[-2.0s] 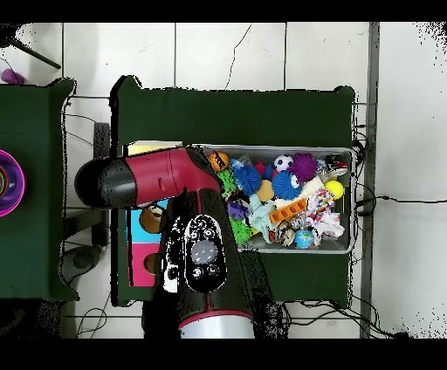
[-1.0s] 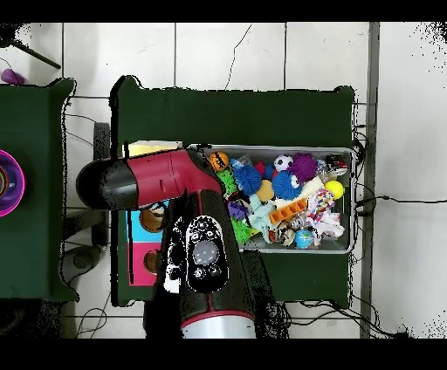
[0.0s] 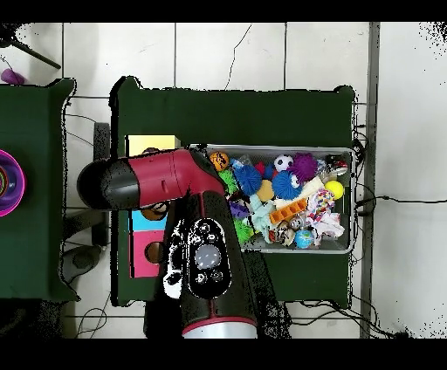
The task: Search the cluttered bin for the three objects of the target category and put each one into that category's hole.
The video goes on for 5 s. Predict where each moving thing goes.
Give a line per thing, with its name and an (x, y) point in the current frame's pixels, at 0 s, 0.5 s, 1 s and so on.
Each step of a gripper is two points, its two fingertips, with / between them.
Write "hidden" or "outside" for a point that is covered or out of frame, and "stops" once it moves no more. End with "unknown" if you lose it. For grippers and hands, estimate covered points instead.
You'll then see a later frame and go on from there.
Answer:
gripper: (158, 168)/(158, 168) (161, 168)/(161, 168) (167, 167)/(167, 167) (168, 168)/(168, 168) (175, 166)/(175, 166) (197, 162)/(197, 162) (188, 162)/(188, 162) (170, 170)/(170, 170) (163, 170)/(163, 170) (157, 166)/(157, 166) (140, 163)/(140, 163)

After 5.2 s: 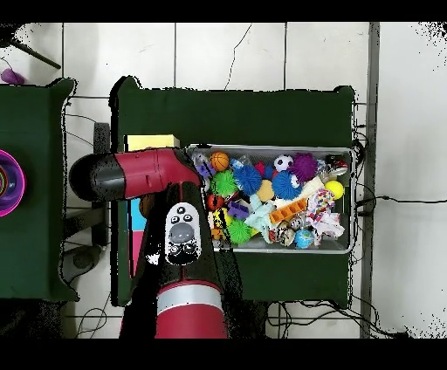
gripper: (141, 163)/(141, 163) (141, 162)/(141, 162) (141, 160)/(141, 160) (145, 156)/(145, 156) (160, 148)/(160, 148) (159, 149)/(159, 149) (161, 156)/(161, 156) (163, 155)/(163, 155) (206, 153)/(206, 153) (242, 165)/(242, 165) (244, 180)/(244, 180)

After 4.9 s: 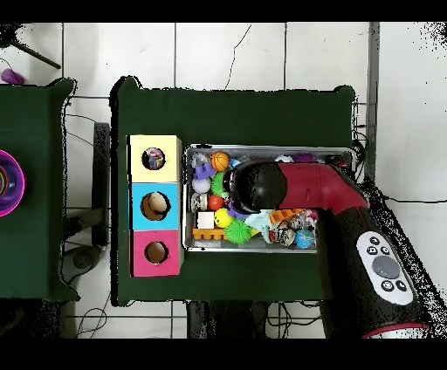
white cloth with colourful pattern: (323, 216) (323, 216) (323, 216) (323, 216) (323, 216) (323, 216) (323, 216) (323, 216) (321, 218) (318, 222) (315, 225)
gripper: (245, 176)/(245, 176) (245, 190)/(245, 190) (261, 198)/(261, 198) (281, 198)/(281, 198) (287, 187)/(292, 186) (287, 182)/(300, 180) (292, 190)/(306, 187) (312, 202)/(325, 201) (317, 217)/(329, 216) (308, 221)/(319, 219) (311, 223)/(311, 223)

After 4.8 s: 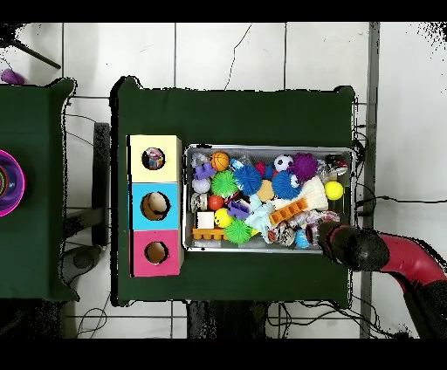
white cloth with colourful pattern: (316, 225) (314, 225) (314, 223) (287, 214) (235, 219) (207, 226) (188, 224) (175, 210) (168, 192) (162, 169) (157, 146)
gripper: (311, 223)/(311, 223) (310, 223)/(310, 223) (307, 223)/(307, 223) (278, 214)/(278, 214) (230, 226)/(230, 226) (201, 233)/(201, 233) (182, 235)/(182, 235) (172, 222)/(172, 222) (169, 203)/(169, 203) (164, 176)/(164, 176) (158, 150)/(158, 150)

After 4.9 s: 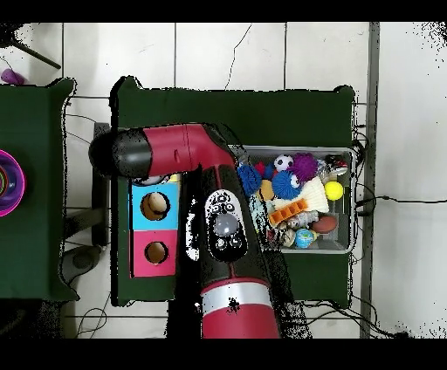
white cloth with colourful pattern: (157, 149) (155, 135) (161, 135) (162, 137) (162, 139) (161, 147) (158, 155) (156, 157) stops
gripper: (159, 154)/(159, 154) (156, 140)/(156, 140) (160, 142)/(160, 142) (161, 142)/(161, 142) (161, 143)/(161, 143) (157, 157)/(157, 157) (156, 165)/(156, 165) (157, 163)/(157, 163) (158, 161)/(158, 161) (160, 159)/(160, 159) (158, 156)/(161, 156)

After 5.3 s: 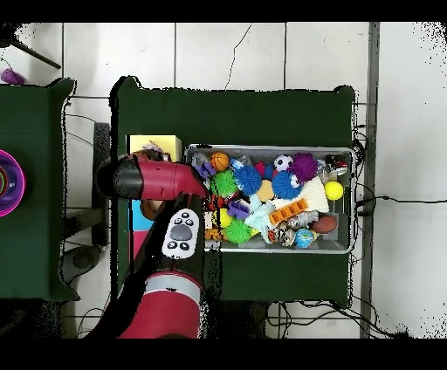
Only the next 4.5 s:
gripper: (155, 154)/(165, 153) (155, 155)/(165, 154) (153, 163)/(164, 163) (150, 168)/(166, 168) (159, 172)/(159, 172) (159, 173)/(159, 173) (158, 169)/(158, 169) (159, 144)/(159, 144) (167, 129)/(167, 129) (178, 131)/(178, 131)

